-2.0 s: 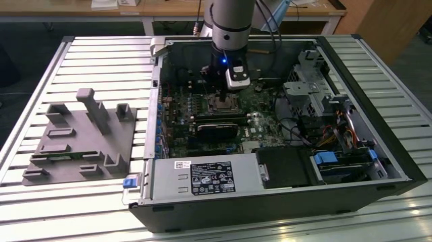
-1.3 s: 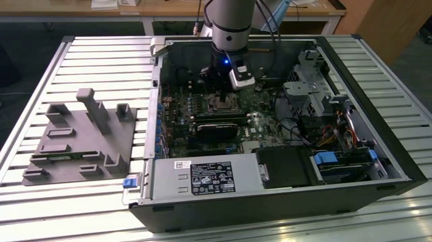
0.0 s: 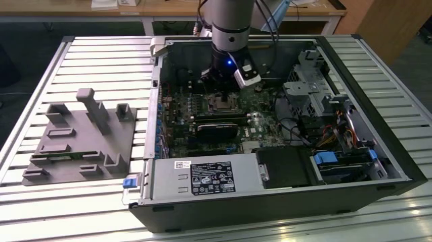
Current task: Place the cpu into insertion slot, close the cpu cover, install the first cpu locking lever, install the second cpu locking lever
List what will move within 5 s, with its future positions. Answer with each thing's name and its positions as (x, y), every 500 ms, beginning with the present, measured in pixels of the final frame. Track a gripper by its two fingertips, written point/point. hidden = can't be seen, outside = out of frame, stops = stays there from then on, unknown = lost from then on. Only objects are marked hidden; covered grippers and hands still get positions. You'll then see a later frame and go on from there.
gripper: (224, 103)/(224, 103) (224, 103)/(224, 103) (223, 104)/(223, 104) (223, 104)/(222, 104) (220, 104)/(220, 104) (217, 105)/(216, 105) (215, 105)/(214, 105) stops

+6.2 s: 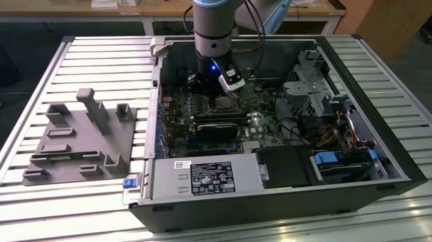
gripper: (213, 107)/(213, 107) (213, 107)/(213, 107) (213, 106)/(213, 106) (213, 105)/(213, 105) (213, 103)/(213, 103) (213, 102)/(213, 102) (215, 102)/(215, 102) (220, 101)/(219, 101) (223, 101)/(223, 101) stops

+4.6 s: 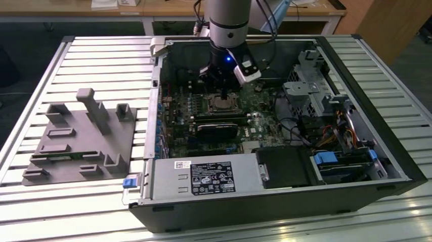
gripper: (224, 101)/(224, 101) (224, 99)/(224, 99) (224, 97)/(224, 97) (224, 96)/(224, 96) (224, 96)/(224, 96) (224, 96)/(224, 96) (222, 96)/(222, 96) (219, 96)/(219, 96) (215, 96)/(214, 96) (210, 97)/(210, 97) (206, 97)/(206, 97)

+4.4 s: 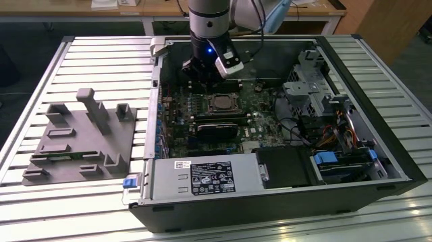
gripper: (211, 97)/(210, 97) (207, 97)/(207, 97) (204, 97)/(203, 97) (202, 96)/(201, 96) (200, 94)/(200, 94) (199, 91)/(199, 91) (198, 87)/(198, 87) (198, 86)/(198, 86) (199, 86)/(199, 86) (204, 86)/(203, 86) (208, 86)/(208, 86)

